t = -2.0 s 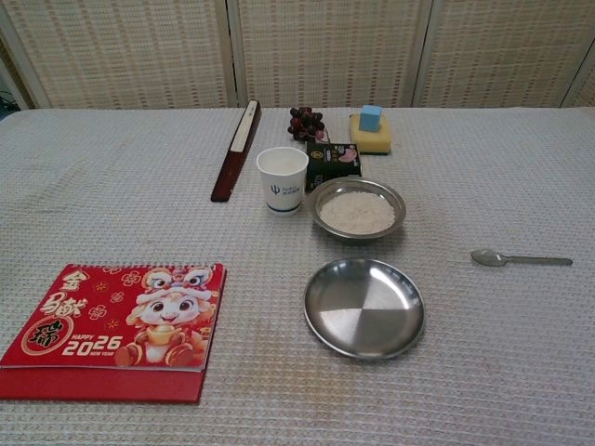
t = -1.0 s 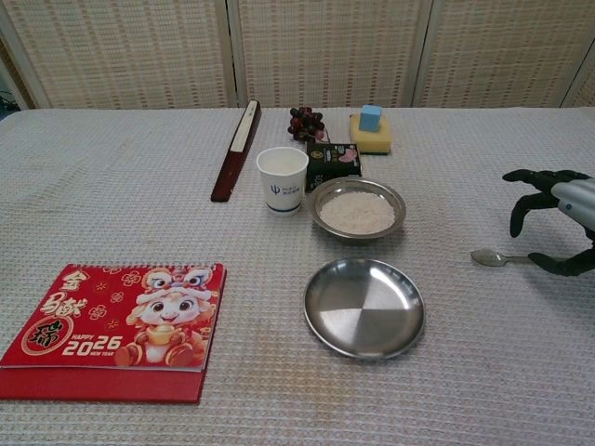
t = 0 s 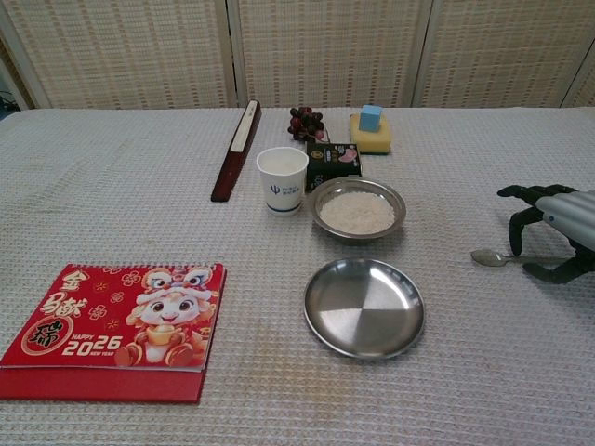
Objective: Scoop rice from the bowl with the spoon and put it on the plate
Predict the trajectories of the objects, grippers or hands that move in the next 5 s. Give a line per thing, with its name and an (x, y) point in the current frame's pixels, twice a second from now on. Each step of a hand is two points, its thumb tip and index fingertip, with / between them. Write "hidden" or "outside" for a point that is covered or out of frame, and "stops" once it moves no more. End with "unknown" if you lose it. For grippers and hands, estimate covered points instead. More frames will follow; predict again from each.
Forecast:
clear plastic spoon: (517, 258) (520, 262) (522, 264) (520, 255) (518, 249) (517, 246) (518, 197) (419, 152) (389, 177) (380, 196) (381, 204)
right robot hand: (523, 266)/(517, 255) (522, 269)/(517, 258) (521, 271)/(518, 261) (519, 261)/(518, 251) (518, 255)/(517, 244) (521, 253)/(520, 242) (522, 203)/(521, 192) (430, 154)/(425, 144) (403, 173)/(394, 165) (394, 190)/(386, 184) (388, 206)/(382, 199)

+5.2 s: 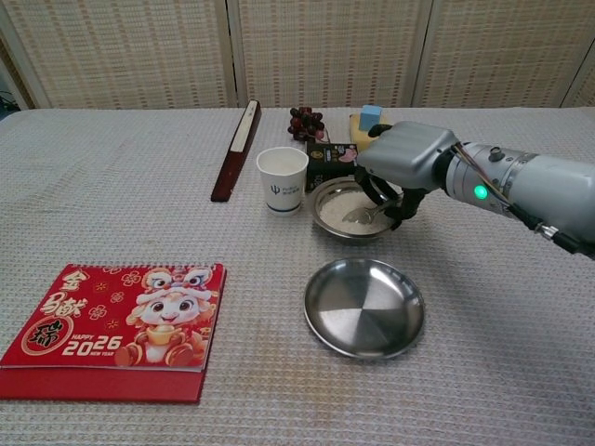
clear plastic spoon: (381, 207) (384, 208) (402, 194) (390, 166) (345, 139) (317, 139) (301, 141) (292, 142) (297, 140) (309, 148) (354, 259)
right robot hand: (386, 212)/(381, 204) (387, 213)/(383, 205) (404, 198)/(401, 191) (390, 171)/(389, 164) (346, 143)/(346, 136) (322, 143)/(317, 137) (310, 144)/(300, 138) (303, 141)/(293, 136) (308, 143)/(297, 138) (323, 147)/(315, 138) (363, 262)/(356, 252)

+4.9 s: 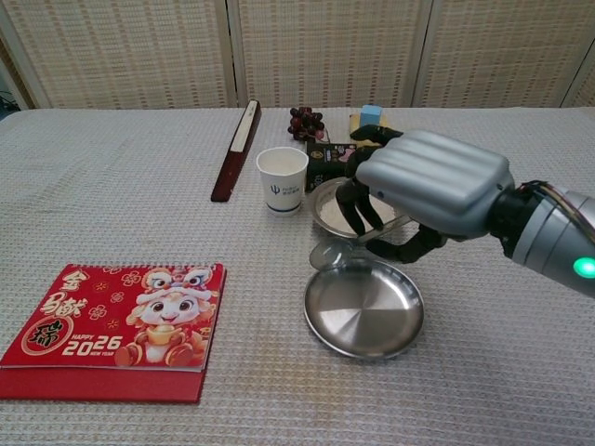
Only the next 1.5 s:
clear plastic spoon: (358, 241) (347, 298) (348, 306) (350, 310)
right robot hand: (367, 244)/(361, 234) (358, 302)/(338, 283) (401, 284)/(353, 228) (457, 247)/(398, 157)

